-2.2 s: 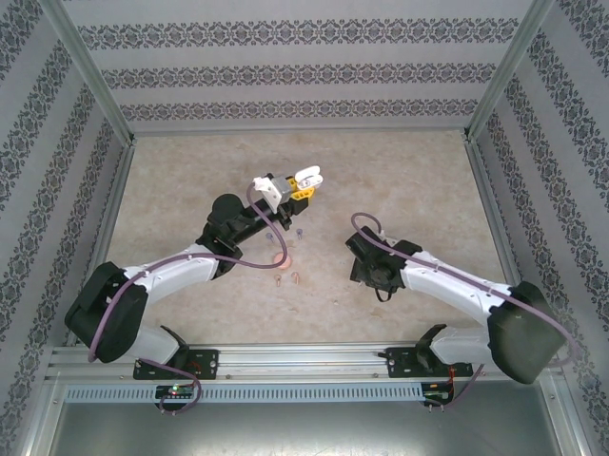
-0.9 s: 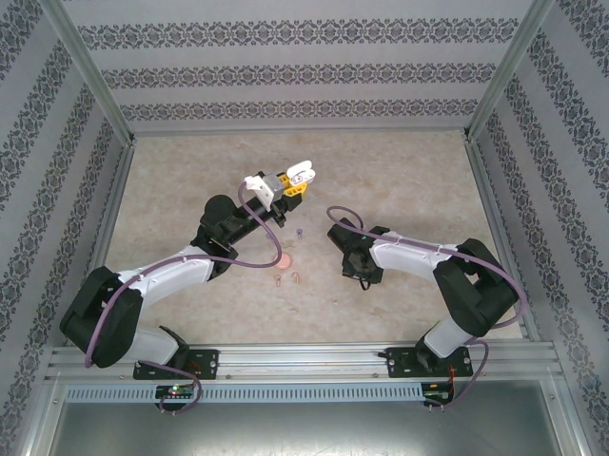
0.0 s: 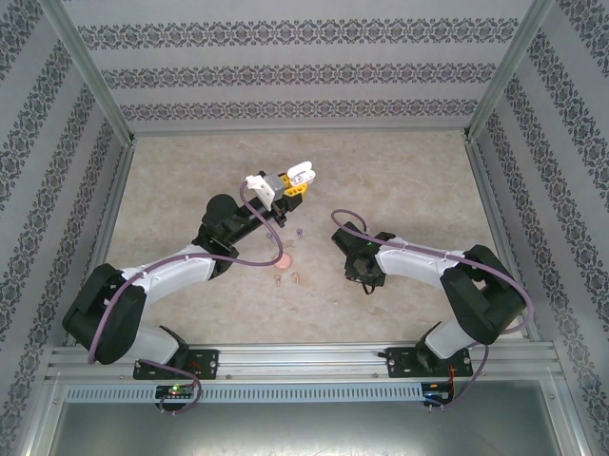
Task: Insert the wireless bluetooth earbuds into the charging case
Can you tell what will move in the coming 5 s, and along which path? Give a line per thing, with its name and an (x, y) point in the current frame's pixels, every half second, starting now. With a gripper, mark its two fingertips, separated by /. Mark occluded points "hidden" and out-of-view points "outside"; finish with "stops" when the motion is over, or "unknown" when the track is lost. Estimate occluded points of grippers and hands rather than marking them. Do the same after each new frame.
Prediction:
white charging case: (301, 174) (301, 174) (302, 173) (302, 172) (303, 172) (303, 171) (303, 171) (303, 171) (306, 171) (312, 173) (318, 176)
robot's left gripper: (301, 178)/(304, 183) (301, 178)/(304, 183) (301, 177)/(305, 182) (302, 176)/(306, 181) (302, 175)/(306, 180) (302, 175)/(306, 180) (302, 175)/(306, 180) (303, 174)/(307, 179) (305, 176)/(308, 181) (311, 183)/(314, 188) (318, 179)/(321, 184)
robot's right gripper: (357, 274)/(368, 277) (358, 275)/(366, 277) (359, 262)/(366, 263) (356, 269)/(362, 270) (348, 269)/(360, 271) (349, 271)/(360, 273) (353, 271)/(359, 273) (350, 239)/(356, 240) (350, 210)/(357, 211) (343, 154)/(350, 154) (328, 150)/(335, 149)

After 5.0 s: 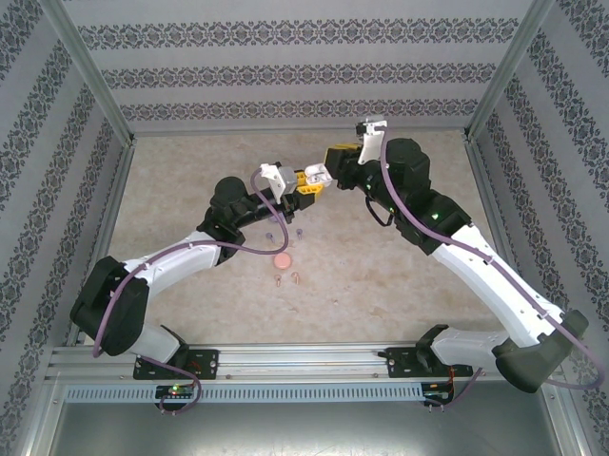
white charging case: (318, 176) (317, 173) (317, 173) (318, 173) (319, 174) (318, 173) (320, 172) (321, 171) (324, 178) (330, 190) (330, 189)
white earbud: hidden hidden hidden hidden hidden hidden (327, 174) (328, 173) (331, 181) (337, 193) hidden
robot's left gripper: (318, 179)/(321, 184) (319, 177)/(322, 182) (319, 177)/(322, 182) (320, 179)/(323, 184) (320, 178)/(323, 183) (320, 178)/(322, 183) (320, 177)/(323, 182) (321, 176)/(324, 181) (323, 180)/(326, 185) (330, 192)/(332, 198) (331, 186)/(334, 192)
robot's right gripper: (328, 150)/(335, 149) (325, 163)/(332, 162) (325, 162)/(333, 160) (325, 168)/(332, 165) (318, 174)/(326, 170) (316, 176)/(330, 169) (319, 185)/(337, 177) (340, 171)/(366, 165) (348, 136)/(350, 137) (322, 156)/(323, 156) (336, 190)/(337, 190)

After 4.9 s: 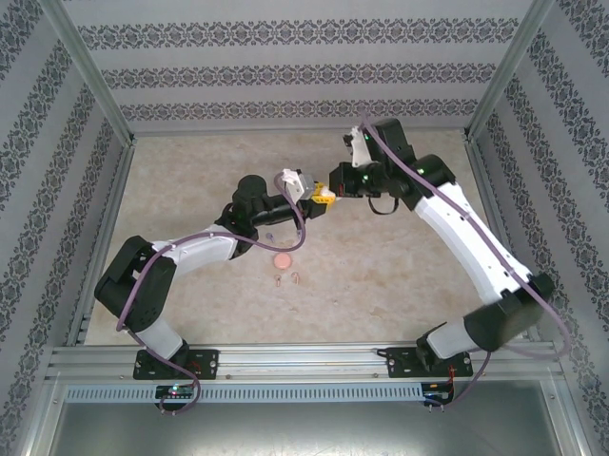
white charging case: (329, 191) (334, 182) (353, 184) (350, 200) stops
robot's left gripper: (331, 192)/(333, 197) (333, 183)/(336, 188) (354, 185)/(358, 186) (351, 204)/(355, 203) (337, 207)/(352, 204) (309, 191)/(333, 191) (259, 163)/(295, 164) (216, 168)/(253, 163) (182, 181)/(214, 164) (176, 178)/(206, 157) (175, 184)/(204, 161)
robot's right gripper: (330, 184)/(331, 184) (385, 189)/(388, 191) (391, 218)/(395, 221) (389, 213)/(396, 218) (386, 210)/(402, 221) (387, 208)/(406, 220) (345, 230)/(368, 236) (294, 238)/(318, 238) (274, 253)/(297, 251) (272, 259)/(294, 258) (277, 260)/(292, 259)

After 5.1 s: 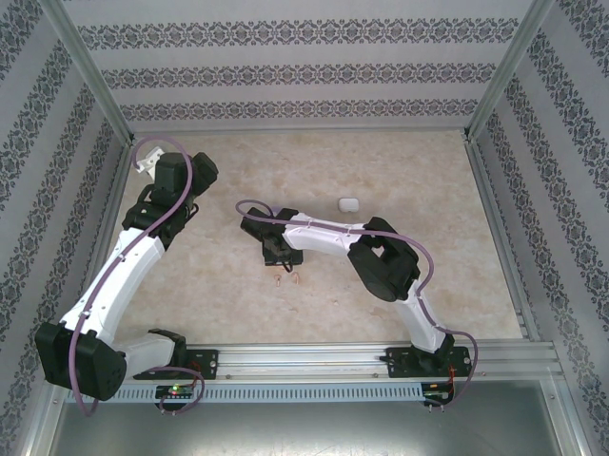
round pink charging case: (282, 260) hidden hidden (335, 209) (334, 208) (332, 208) (332, 208) (332, 207) (326, 201) stops
robot's left gripper: (174, 187)/(202, 163) (192, 198)/(217, 181) (248, 198)/(268, 192) (297, 215)/(311, 215) (315, 213)/(325, 213) (322, 210)/(330, 210) (325, 208)/(330, 208) (327, 207)/(329, 207) (323, 203)/(325, 204) (326, 204)/(328, 205) (325, 208)/(327, 208)
robot's right gripper: (277, 260)/(292, 259) (293, 238)/(308, 240) (334, 216)/(346, 225) (331, 200)/(339, 213) (330, 199)/(336, 212) (326, 198)/(333, 211) (326, 198)/(332, 211) (325, 193)/(334, 212) (355, 188)/(369, 203) (338, 201)/(355, 204) (333, 201)/(348, 204)

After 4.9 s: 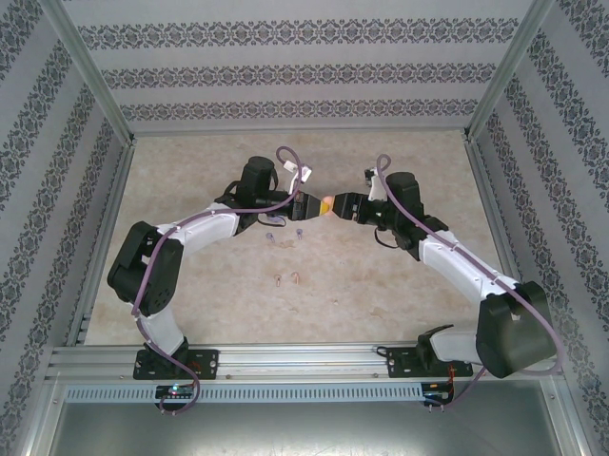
round pink charging case: (329, 204) (330, 198) (330, 192) (331, 187) (331, 183) (332, 180) (332, 178) (333, 176) (333, 176) (322, 186) (315, 193)
robot's left gripper: (325, 208)/(327, 209) (323, 200)/(325, 201) (326, 196)/(328, 198) (329, 187)/(330, 188) (330, 185)/(331, 186) (330, 183)/(331, 183) (330, 181)/(331, 182) (321, 180)/(328, 182) (304, 174)/(315, 183) (307, 192)/(314, 200) (310, 198)/(314, 203)
robot's right gripper: (333, 202)/(348, 204) (346, 213)/(360, 218) (346, 202)/(356, 204) (346, 188)/(352, 191) (342, 183)/(346, 186) (339, 182)/(342, 183) (340, 181)/(340, 181) (341, 179)/(342, 179) (341, 177)/(342, 177) (327, 190)/(328, 190) (321, 192)/(322, 191)

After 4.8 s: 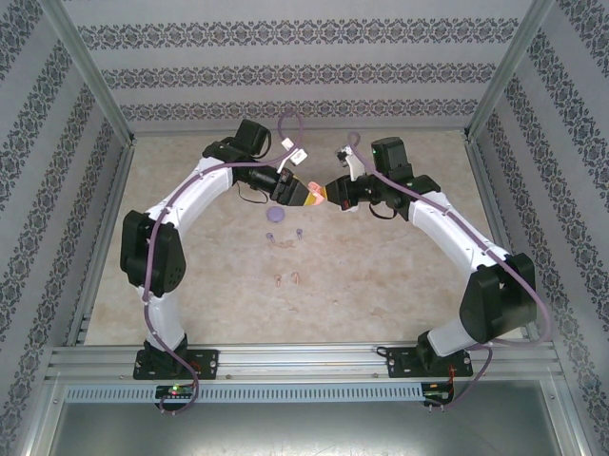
round pink charging case: (316, 193) (314, 194) (314, 196) (314, 197) (312, 197) (311, 198) (295, 182) (274, 163) (247, 162) (226, 171) (214, 175)
robot's left gripper: (310, 195)/(314, 201) (311, 198)/(314, 202) (311, 200)/(313, 204) (308, 197)/(310, 200) (308, 201)/(310, 203) (309, 203)/(309, 203) (296, 193)/(297, 194) (275, 169)/(277, 171) (251, 166)/(254, 169) (223, 177)/(227, 178) (215, 180)/(219, 180)
robot's right gripper: (323, 192)/(324, 192) (320, 193)/(321, 193) (321, 195)/(322, 195) (321, 195)/(322, 195) (318, 196)/(319, 196) (319, 195)/(319, 195) (323, 194)/(339, 189) (338, 209)/(371, 206) (359, 197)/(396, 196) (310, 229)/(334, 226) (277, 264)/(294, 262)

